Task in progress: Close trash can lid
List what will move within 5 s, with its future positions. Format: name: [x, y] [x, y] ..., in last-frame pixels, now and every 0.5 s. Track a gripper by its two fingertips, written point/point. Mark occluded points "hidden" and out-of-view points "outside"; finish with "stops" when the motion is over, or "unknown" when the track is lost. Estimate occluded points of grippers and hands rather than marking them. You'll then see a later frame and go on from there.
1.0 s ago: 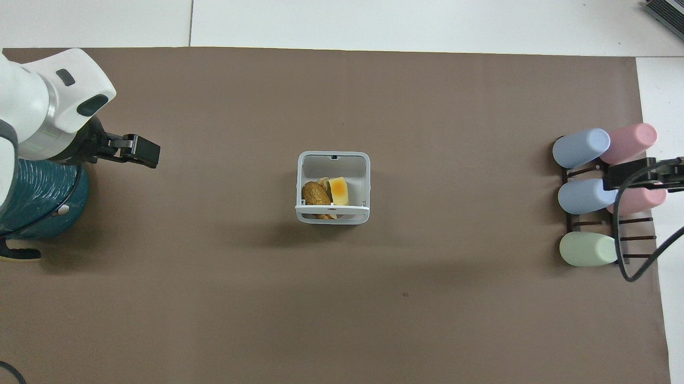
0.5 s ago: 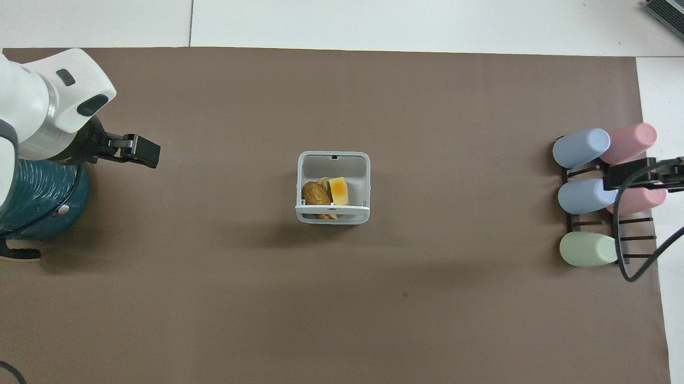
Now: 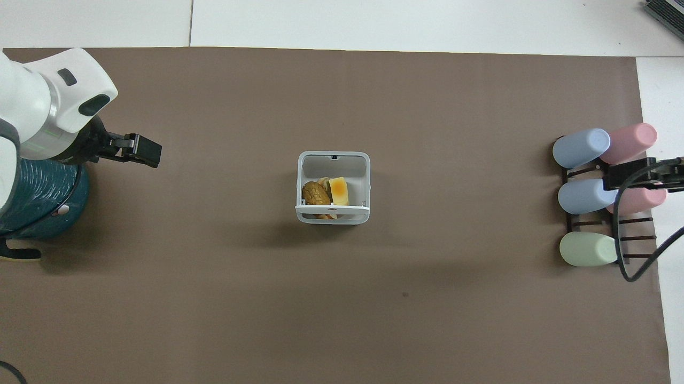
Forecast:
white trash can lid: [332, 211] [332, 211] [332, 211] [332, 211] [332, 211] [332, 211] [332, 210] [333, 203] [333, 194] [333, 190] [333, 187]
robot's left gripper: [153, 159]/[97, 155] [173, 166]/[119, 162] [237, 202]/[185, 200] [282, 226]/[270, 228] [305, 227]/[304, 227] [328, 222]/[328, 222] [338, 203]/[338, 203] [333, 179]/[333, 179] [330, 168]/[329, 169] [332, 166]/[332, 166] [335, 163]/[334, 163]

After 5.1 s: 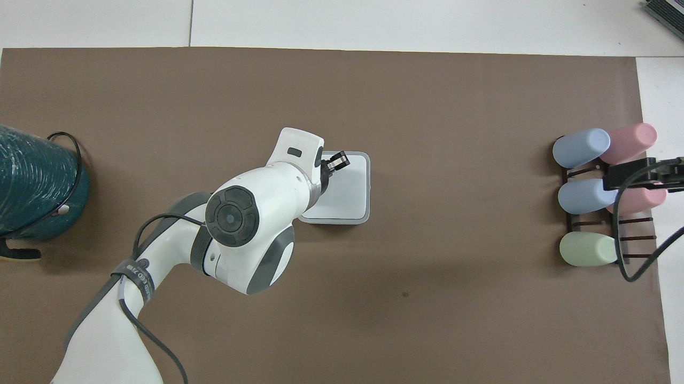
robot's left gripper: [335, 163]/[334, 163] [332, 159]/[332, 159] [334, 156]/[334, 156] [335, 155]/[335, 155] [293, 147]/[292, 148] [201, 155]/[200, 155] [141, 175]/[138, 175] [125, 189]/[118, 189] [127, 187]/[91, 185] [140, 177]/[81, 173] [141, 174]/[82, 170]
robot's right gripper: [669, 187]/[607, 183] [669, 187]/[607, 183] [669, 187]/[607, 183] [669, 187]/[607, 183] [669, 187]/[607, 183] [669, 187]/[607, 183] [669, 187]/[607, 183] [671, 187]/[609, 183] [683, 193]/[620, 187] stops

